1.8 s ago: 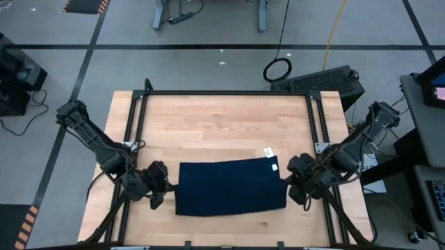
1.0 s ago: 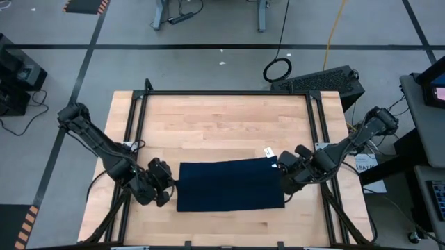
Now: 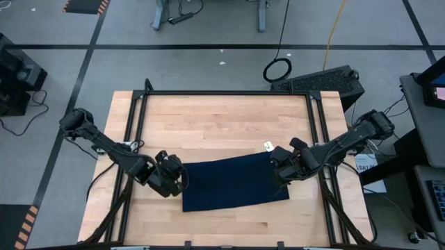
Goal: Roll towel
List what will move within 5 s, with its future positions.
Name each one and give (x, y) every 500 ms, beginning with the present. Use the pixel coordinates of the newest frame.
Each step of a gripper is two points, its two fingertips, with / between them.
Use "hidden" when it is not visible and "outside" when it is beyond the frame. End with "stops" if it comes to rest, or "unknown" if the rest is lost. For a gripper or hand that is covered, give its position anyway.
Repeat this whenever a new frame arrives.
robot's left gripper: (184, 171)/(184, 171) (184, 171)/(184, 171) (184, 169)/(185, 172) (174, 168)/(179, 172) (178, 168)/(182, 172) (179, 169)/(182, 173) (180, 173)/(184, 177) stops
robot's right gripper: (279, 158)/(279, 158) (278, 159)/(278, 159) (278, 159)/(278, 159) (277, 159)/(277, 159) (278, 154)/(278, 154) (283, 151)/(288, 146) (284, 155)/(291, 152) (279, 156)/(286, 155) (276, 153)/(281, 153) (277, 152)/(279, 152) (276, 153)/(276, 153)

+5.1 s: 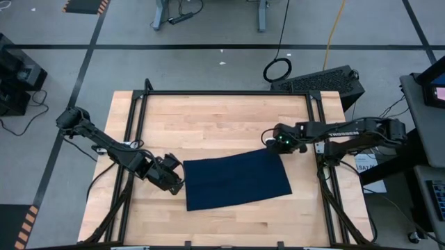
robot's left gripper: (178, 176)/(181, 180) (178, 175)/(181, 180) (178, 175)/(181, 179) (178, 175)/(181, 179) (179, 174)/(181, 178) (189, 173)/(191, 178) (188, 177)/(190, 182) (187, 179)/(189, 183) (183, 195)/(186, 197) (175, 179)/(178, 181) (191, 189)/(194, 192)
robot's right gripper: (276, 153)/(276, 153) (276, 151)/(277, 151) (275, 151)/(277, 150) (276, 149)/(276, 149) (274, 145)/(274, 145) (272, 142)/(272, 142) (273, 141)/(274, 141) (270, 138)/(275, 137) (259, 141)/(260, 141) (265, 139)/(265, 139) (278, 153)/(279, 153)

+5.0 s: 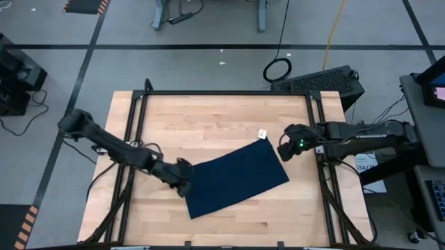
navy blue towel: (232, 178) (234, 177) (228, 178) (222, 177) (216, 174) (213, 172) (214, 172) (216, 166) (220, 156) (221, 152) (217, 152)
robot's left gripper: (191, 189)/(194, 192) (193, 186)/(196, 190) (185, 170)/(187, 175) (177, 155)/(178, 160) (188, 154)/(189, 159) (209, 173)/(210, 177) (198, 181)/(200, 185) (197, 173)/(199, 177) (202, 148)/(203, 153) (222, 162)/(223, 167) (202, 167)/(203, 172)
robot's right gripper: (278, 153)/(279, 153) (271, 164)/(271, 164) (258, 191)/(258, 191) (247, 209)/(247, 209) (276, 176)/(277, 176) (271, 153)/(271, 153) (266, 163)/(266, 163) (262, 175)/(262, 175) (256, 183)/(257, 183) (262, 178)/(262, 178) (252, 189)/(253, 189)

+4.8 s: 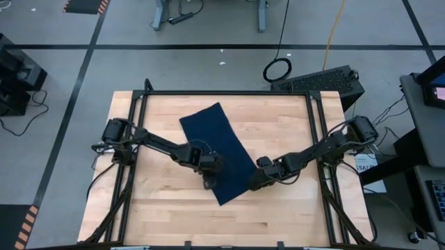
navy blue towel: (220, 153) (213, 151) (206, 149) (204, 149) (204, 149) (205, 149) (206, 152) (207, 157) (207, 159) stops
robot's left gripper: (212, 169)/(213, 175) (197, 163)/(198, 168) (224, 187)/(224, 194) (225, 192)/(225, 203) (219, 191)/(219, 200) (218, 191)/(218, 199) (218, 196)/(218, 198) (220, 202)/(220, 203) (221, 202)/(221, 205) (221, 202)/(221, 206) (224, 205)/(224, 205)
robot's right gripper: (257, 184)/(258, 184) (251, 183)/(251, 183) (250, 182)/(250, 182) (253, 183)/(253, 183) (252, 182)/(253, 182) (252, 182)/(252, 181) (252, 182)/(252, 182) (236, 190)/(236, 190) (233, 212)/(233, 212) (228, 206)/(228, 206) (232, 206)/(232, 206)

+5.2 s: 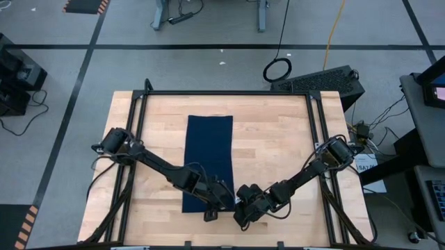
navy blue towel: (209, 163) (211, 167) (213, 169) stops
robot's left gripper: (224, 205)/(224, 205) (229, 203)/(229, 203) (231, 200)/(231, 200) (231, 197)/(231, 197) (231, 199)/(231, 199) (233, 199)/(233, 199) (230, 196)/(230, 200) (198, 195)/(202, 202) (195, 215)/(199, 220) (200, 224)/(205, 234) (195, 220)/(202, 235)
robot's right gripper: (234, 206)/(234, 206) (234, 206)/(234, 206) (235, 207)/(235, 207) (239, 210)/(239, 210) (235, 205)/(238, 196) (232, 203)/(233, 197) (232, 200)/(232, 200) (233, 196)/(233, 196) stops

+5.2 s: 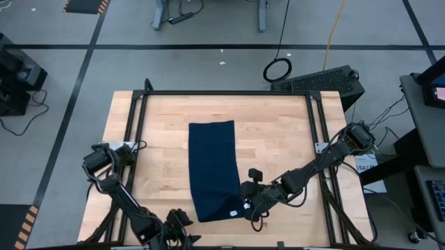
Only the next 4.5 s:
navy blue towel: (215, 171) (215, 171) (215, 171) (215, 171) (218, 173) (221, 175) (224, 178) stops
robot's left gripper: (194, 224)/(201, 237) (195, 220)/(203, 232) (193, 206)/(202, 217) (193, 204)/(202, 215) (191, 207)/(200, 218) (194, 222)/(202, 234) (190, 215)/(199, 227) (192, 213)/(201, 224) (205, 207)/(213, 220) (212, 195)/(217, 207)
robot's right gripper: (236, 196)/(236, 196) (236, 196)/(236, 196) (236, 196)/(236, 196) (237, 196)/(237, 196) (243, 204)/(243, 204) (246, 209)/(246, 209) (249, 214)/(249, 212) (263, 230)/(263, 223) (254, 218)/(256, 213) (252, 219)/(254, 216)

